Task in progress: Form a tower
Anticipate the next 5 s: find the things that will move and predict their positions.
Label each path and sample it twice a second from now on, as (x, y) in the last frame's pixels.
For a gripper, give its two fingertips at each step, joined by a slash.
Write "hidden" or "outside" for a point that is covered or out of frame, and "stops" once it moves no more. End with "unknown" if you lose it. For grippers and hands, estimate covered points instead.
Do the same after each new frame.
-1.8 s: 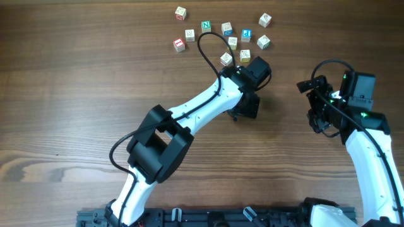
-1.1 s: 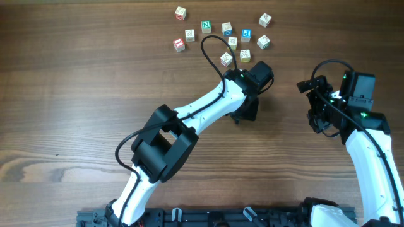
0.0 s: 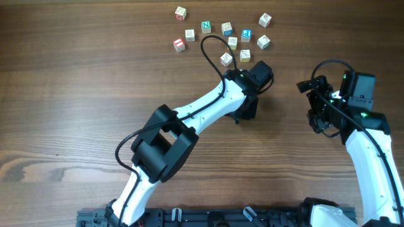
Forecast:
robot's left gripper: (234, 112)/(244, 114) (235, 112)/(243, 114) (231, 109)/(238, 111) (228, 109)/(238, 110) (226, 109)/(240, 110) (225, 107)/(243, 108) (221, 92)/(246, 93) (193, 47)/(225, 43) (178, 39)/(211, 31) stops
robot's right gripper: (299, 84)/(308, 112) (299, 84)/(308, 112) (299, 84)/(308, 112) (299, 84)/(308, 112) (299, 84)/(308, 112) (299, 84)/(308, 112) (299, 84)/(308, 112) (303, 81)/(306, 112) (284, 97)/(297, 119) (259, 82)/(259, 82) (242, 82)/(242, 82)

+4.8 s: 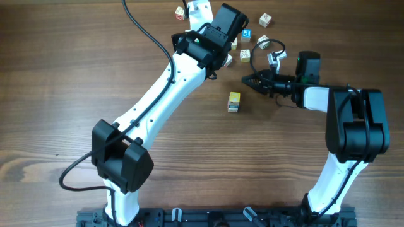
robot's right gripper: (243, 80)/(243, 80) (237, 83)/(237, 83) (236, 88)/(236, 88) (236, 89)/(236, 89) (236, 90)/(236, 90) (236, 92)/(236, 92) (235, 93)/(235, 93) (237, 89)/(237, 89) (250, 101)/(251, 101) (244, 100)/(244, 100) (241, 96)/(241, 97)

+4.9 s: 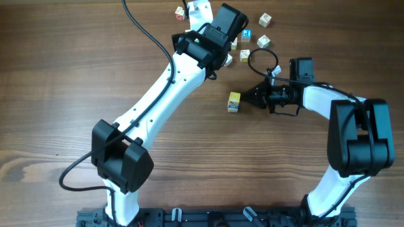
robot's left gripper: (180, 41)/(213, 34) (180, 41)/(213, 34) (180, 41)/(213, 34) (180, 41)/(213, 34) (180, 41)/(213, 34) (177, 40)/(209, 32) (99, 35)/(127, 12) (101, 39)/(129, 16) (104, 41)/(131, 19) stops
robot's right gripper: (241, 96)/(241, 97) (241, 97)/(241, 97) (241, 98)/(241, 98) (241, 97)/(241, 97) (240, 97)/(240, 97) (253, 88)/(254, 89) (218, 83)/(247, 85) (217, 97)/(244, 98) (226, 101)/(240, 101) (230, 103)/(238, 104) (229, 97)/(236, 98)

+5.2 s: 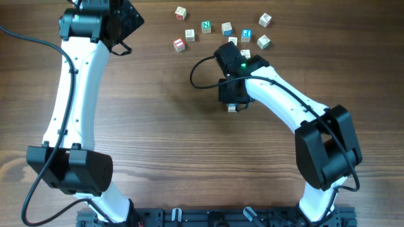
robot's left gripper: (103, 41)/(130, 19) (103, 41)/(130, 19) (103, 41)/(130, 19) (103, 41)/(130, 19) (103, 41)/(130, 19) (103, 41)/(130, 19) (94, 42)/(121, 19) stops
robot's right gripper: (229, 97)/(236, 98) (231, 98)/(239, 98) (231, 98)/(239, 99) (230, 99)/(238, 99) (226, 100)/(241, 100) (220, 104)/(249, 104) (214, 89)/(243, 90) (223, 68)/(256, 72) (247, 71)/(279, 84) (265, 90)/(266, 91) (252, 92)/(252, 92)

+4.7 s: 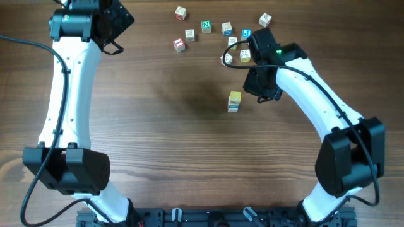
robot's left gripper: (94, 42)/(121, 19) (94, 42)/(121, 19) (94, 42)/(121, 19) (94, 42)/(121, 19) (94, 42)/(121, 19) (126, 37)/(146, 9) (186, 68)/(214, 46) (225, 99)/(231, 65) (234, 113)/(239, 85) (231, 113)/(236, 86) (232, 111)/(236, 89)
robot's right gripper: (259, 92)/(259, 92) (247, 95)/(247, 95) (243, 93)/(243, 93) (243, 92)/(243, 92) (269, 84)/(279, 90) (289, 88)/(302, 98) (305, 91)/(321, 105) stops

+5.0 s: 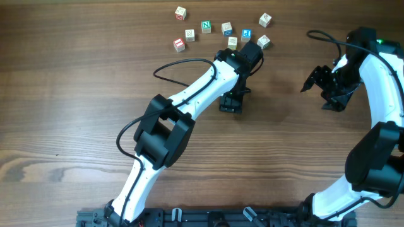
robot's left gripper: (232, 111)/(236, 89) (234, 113)/(238, 90) (234, 110)/(237, 93) (234, 108)/(236, 95) (234, 107)/(236, 97) (234, 110)/(236, 94) (233, 116)/(238, 90) (216, 108)/(221, 81) (148, 87)/(161, 61) (132, 87)/(143, 61) (132, 87)/(143, 61)
robot's right gripper: (302, 91)/(321, 106) (302, 91)/(321, 106) (302, 90)/(321, 106) (302, 90)/(321, 106) (302, 90)/(321, 106) (302, 90)/(321, 106) (302, 90)/(321, 106) (302, 90)/(321, 106) (291, 92)/(291, 93) (259, 97)/(259, 97) (242, 105)/(242, 105)

